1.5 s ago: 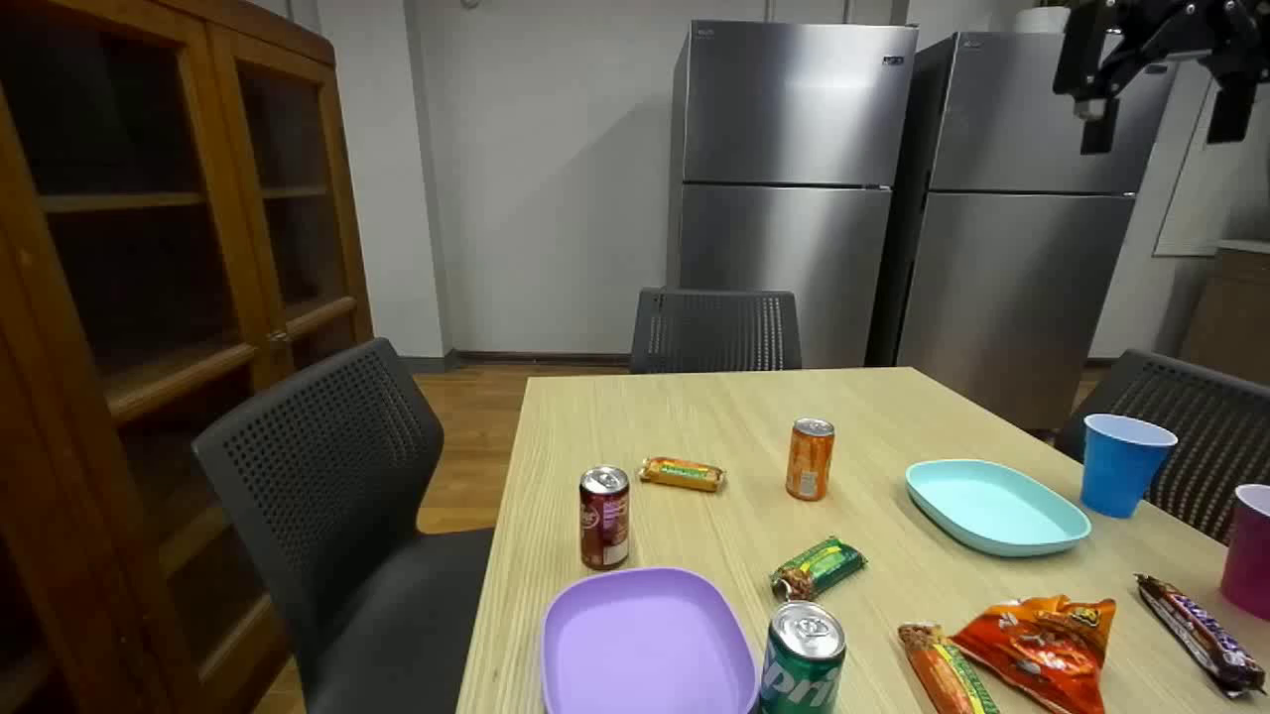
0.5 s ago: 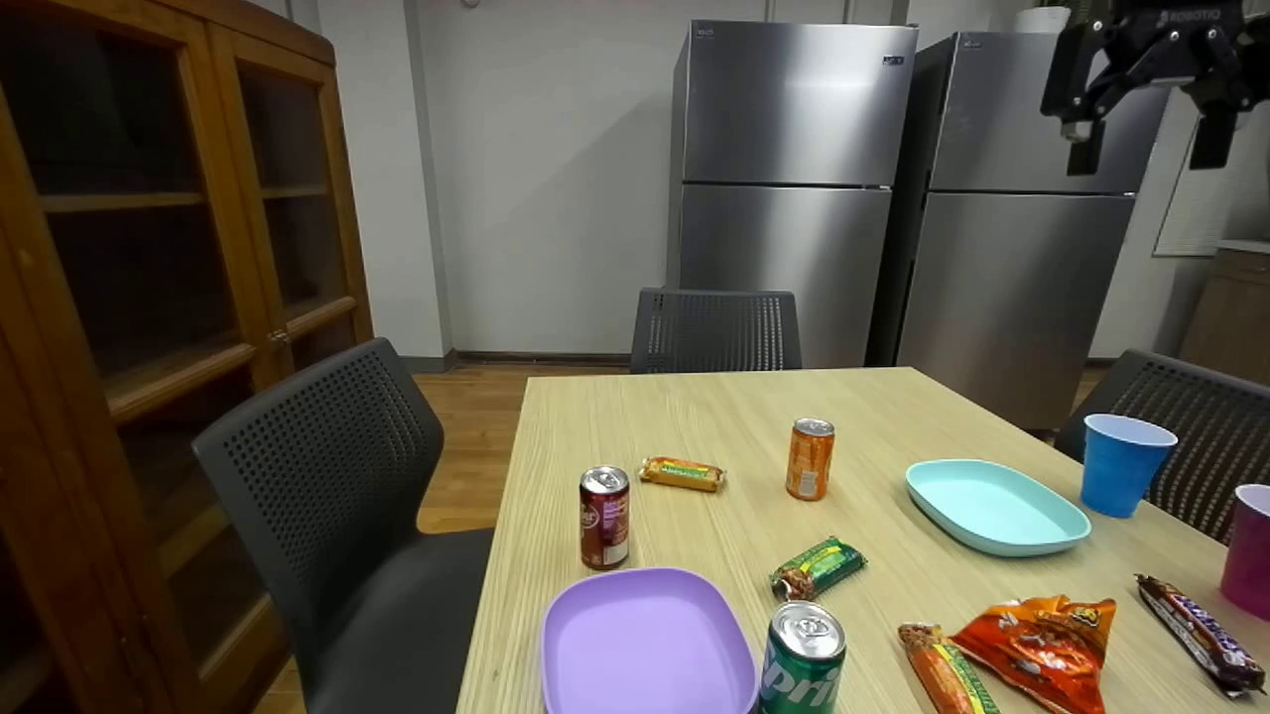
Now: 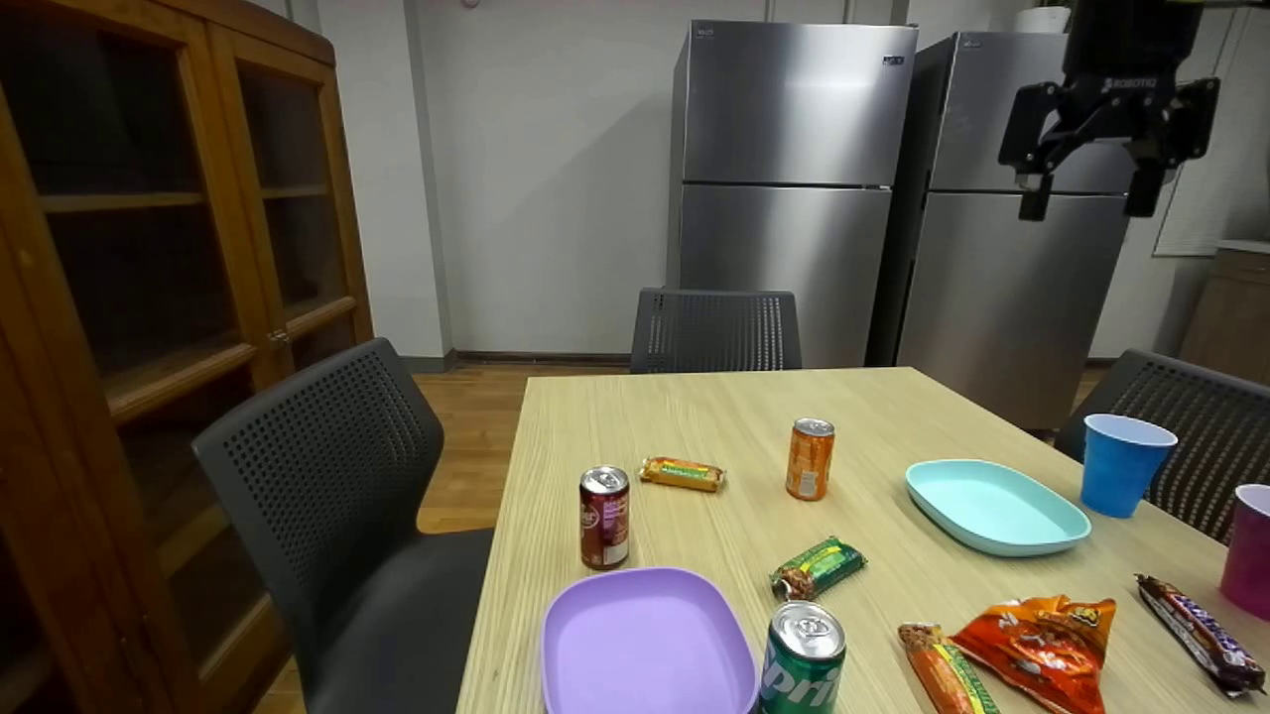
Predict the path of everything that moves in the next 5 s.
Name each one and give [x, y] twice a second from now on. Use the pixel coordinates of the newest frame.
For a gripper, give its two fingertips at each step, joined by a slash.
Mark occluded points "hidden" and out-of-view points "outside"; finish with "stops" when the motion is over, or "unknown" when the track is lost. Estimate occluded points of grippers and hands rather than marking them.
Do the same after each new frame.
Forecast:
gripper: [1131, 215]/[1038, 220] [1125, 256]/[1035, 261] [1145, 285]/[1052, 288] [1172, 324]/[1076, 326] [1222, 360]/[1118, 362] [1224, 362]/[1120, 364] [1222, 410]/[1121, 415] [1205, 466]/[1108, 470] [1226, 521]/[1120, 515] [1250, 566]/[1132, 547] [1268, 602]/[1149, 582]

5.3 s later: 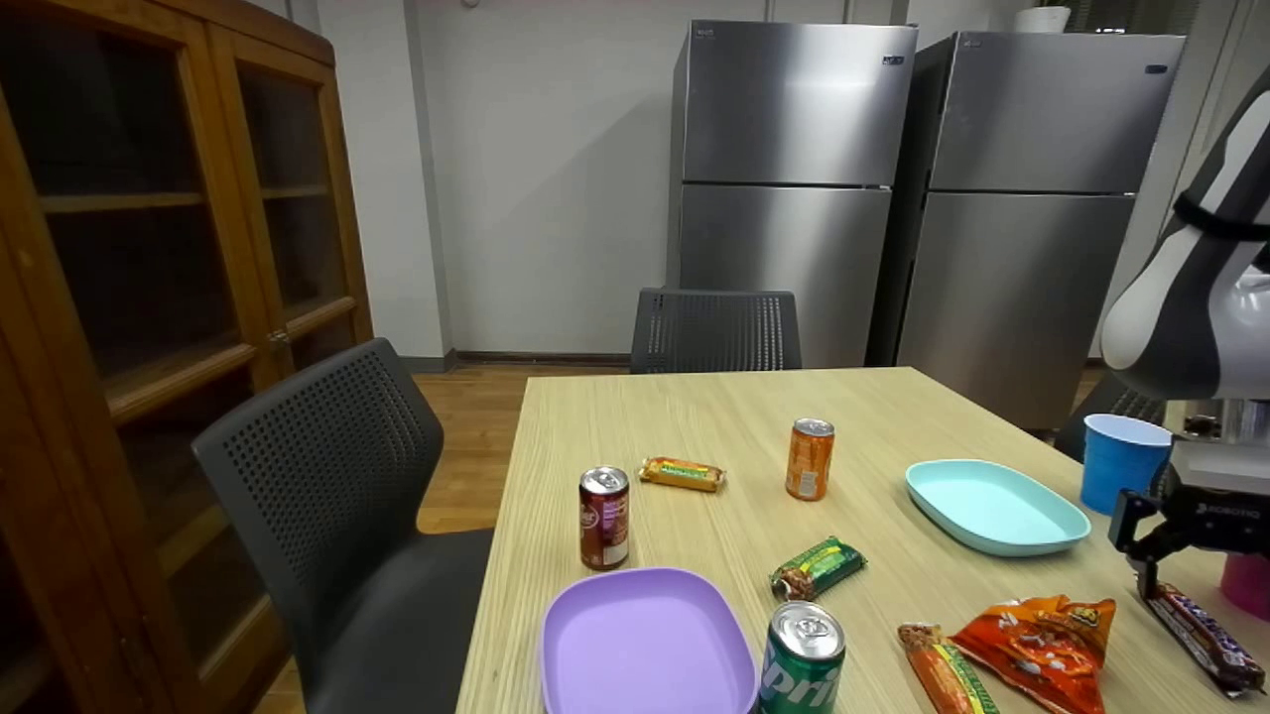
Snickers candy bar: [1201, 633] [1201, 633] [1205, 634] [1208, 635] [1197, 615] [1172, 576] [1112, 538] [1024, 515] [957, 502] [896, 501] [842, 507]
gripper: outside/[1154, 598] outside/[1160, 616] [1265, 651]/[1180, 637] [1229, 645]/[1205, 642] [1214, 636]/[1195, 633] [1192, 584]/[1175, 583] [1132, 541]/[1118, 542] [1035, 517]/[1022, 519] [969, 500]/[959, 504] [906, 499]/[898, 505] [851, 503]/[845, 512]

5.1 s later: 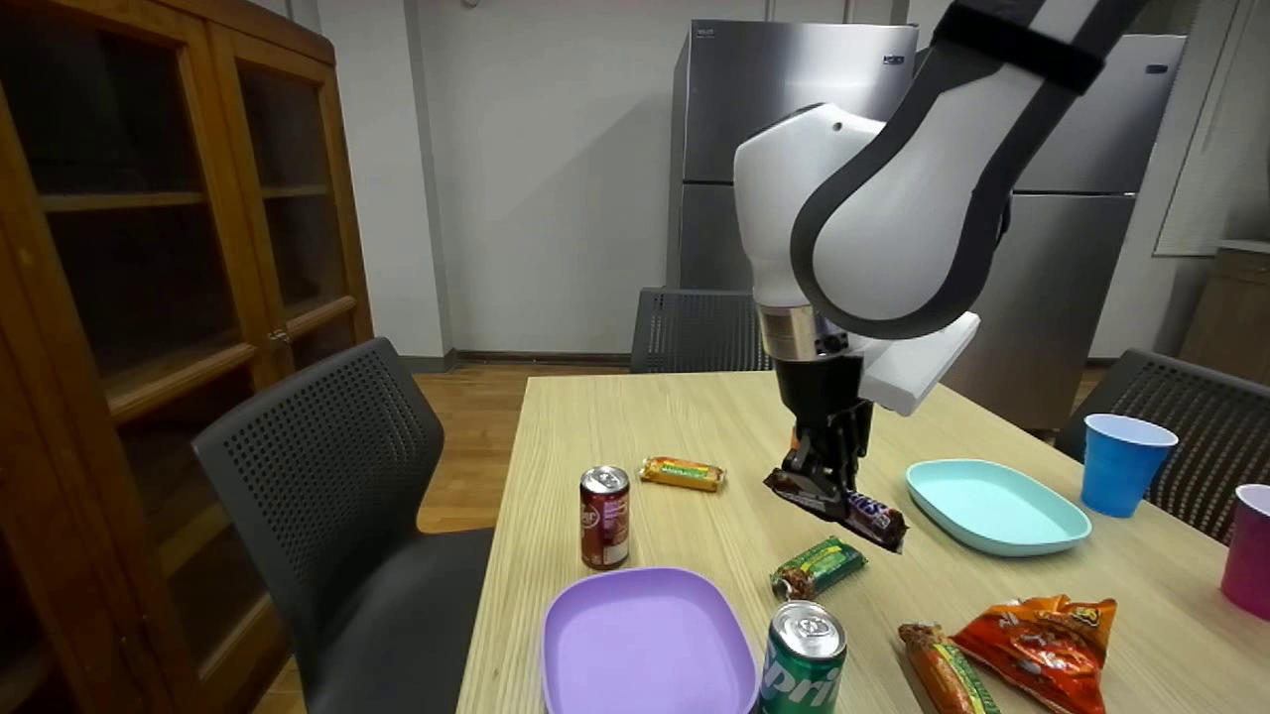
Snickers candy bar: [835, 508] [782, 529] [724, 549] [690, 573] [663, 588] [653, 594] stops
gripper: [844, 504]/[839, 513] [788, 525]/[784, 535] [733, 546]/[729, 557] [691, 574]/[687, 586] [672, 581]/[671, 594] [660, 590]/[660, 603] [657, 596]/[656, 609] [658, 575]/[655, 617] [671, 545]/[655, 619] [707, 529]/[677, 593] [750, 529]/[696, 571]

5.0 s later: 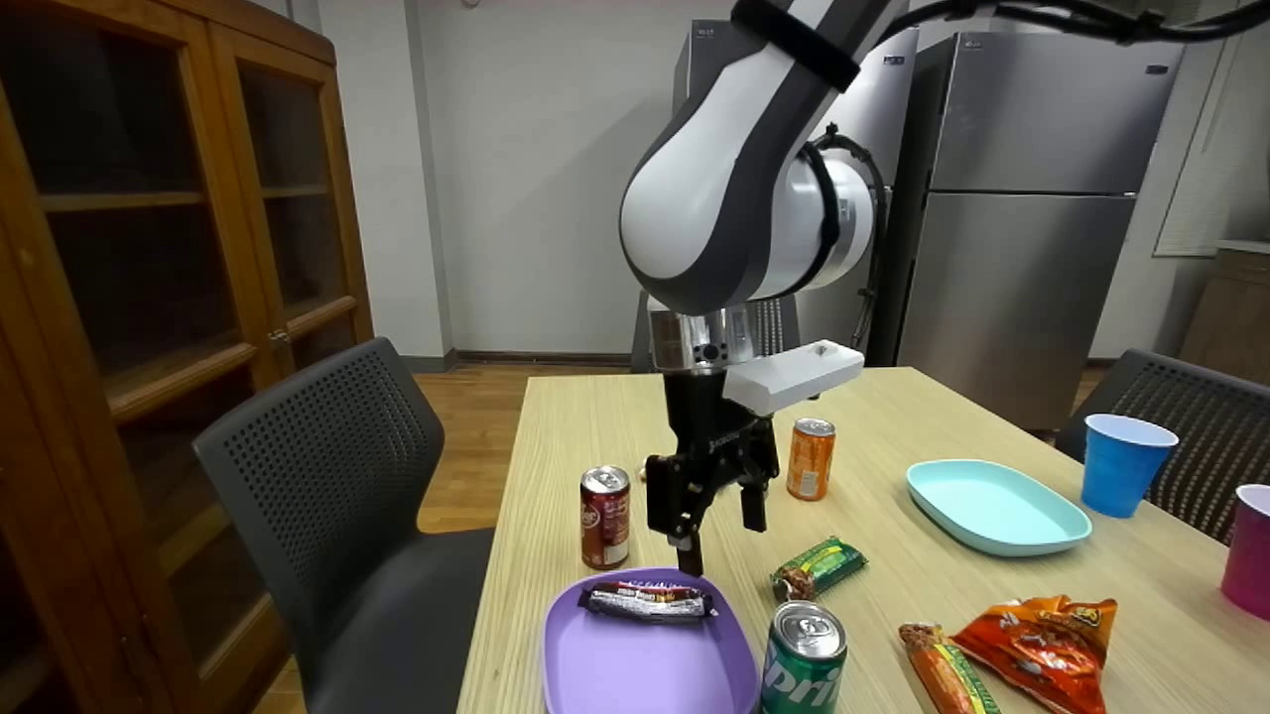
green Sprite can: [802, 666] [802, 666] [802, 666] [802, 666] [802, 666] [802, 666] [802, 669] [799, 672] [806, 656] [838, 614] [885, 565]
gripper: [750, 529]/[696, 571] [758, 528]/[703, 568] [758, 540]/[699, 578] [788, 560]/[723, 599] [827, 599]/[759, 645] [842, 612]/[771, 658] [842, 620]/[769, 667] [827, 644]/[779, 679] [833, 632]/[785, 666] [866, 570]/[816, 594] [917, 533]/[864, 549]

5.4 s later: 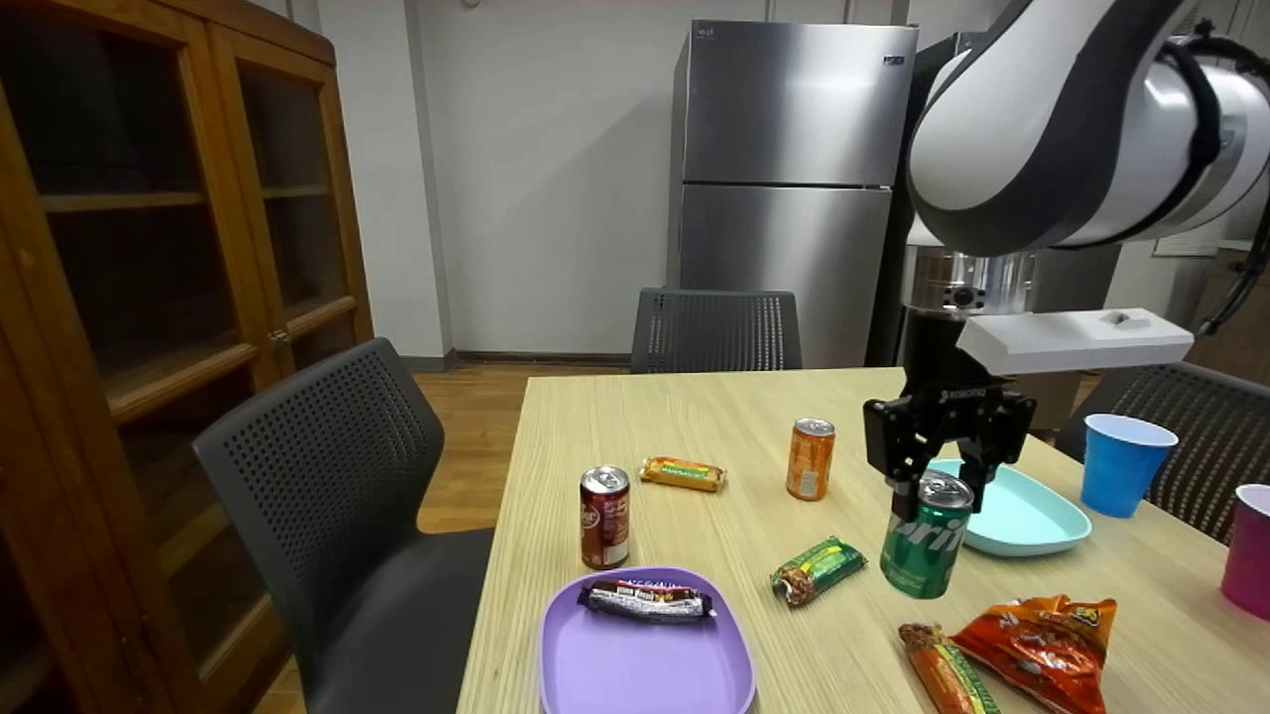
green Sprite can: [927, 535] [975, 497] [1007, 462] [1014, 446] [1015, 445] [1026, 450] [1036, 466] [1038, 477] [1044, 482] stops
gripper: [961, 507]/[906, 517] [1013, 473]/[956, 478] [1046, 439]/[991, 442] [1049, 429]/[997, 429] [1048, 428]/[998, 425] [1063, 436]/[1013, 432] [1071, 454]/[1022, 450] [1073, 463]/[1023, 458] [1080, 467]/[1030, 462] [1098, 462]/[1022, 455] [1106, 451]/[1028, 446]

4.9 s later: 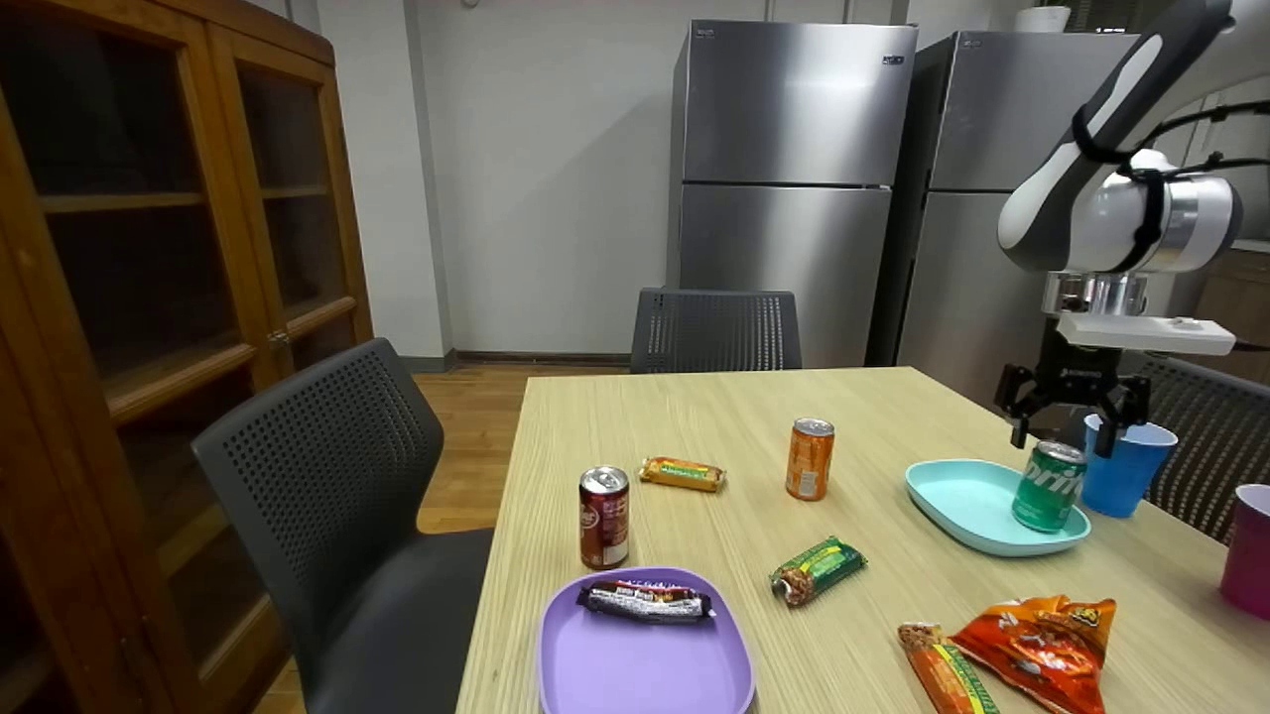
gripper: [1100, 455]/[1023, 449] [1119, 439]/[1038, 436] [1119, 440]/[1038, 438] [1114, 438]/[1033, 436] [1022, 407]/[952, 408] [945, 388]/[883, 392] [898, 388]/[841, 393] [865, 398]/[813, 405] [846, 409]/[796, 417] [838, 428]/[790, 437] [834, 437]/[786, 446]

